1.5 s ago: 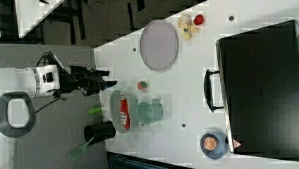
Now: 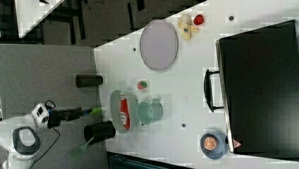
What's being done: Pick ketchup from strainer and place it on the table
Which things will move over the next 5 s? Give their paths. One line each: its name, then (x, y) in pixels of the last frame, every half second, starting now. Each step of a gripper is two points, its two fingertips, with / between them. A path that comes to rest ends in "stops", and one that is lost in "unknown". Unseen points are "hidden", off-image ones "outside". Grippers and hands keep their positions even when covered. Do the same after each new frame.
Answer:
red ketchup bottle: (124, 113) (124, 112) (124, 112) (124, 112) (124, 112) (119, 111) (104, 100) (88, 89) (120, 67) (147, 67) (166, 77)
black robot gripper: (92, 111)/(82, 110) (101, 119)/(94, 119) (110, 119)/(104, 119) (119, 119)/(114, 119) (128, 120)/(124, 119) (124, 121)/(118, 120) (108, 111)/(102, 109) (92, 101)/(85, 98) (122, 83)/(115, 78) (149, 83)/(142, 78) (165, 89)/(158, 84)

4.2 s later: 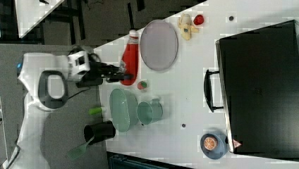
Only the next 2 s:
red ketchup bottle: (130, 60) (154, 70) (168, 79) (173, 85) (178, 91)
black robot gripper: (132, 77)/(126, 71) (156, 86)/(150, 81) (163, 88)/(155, 82) (156, 84)/(146, 76) (150, 81)/(138, 72)

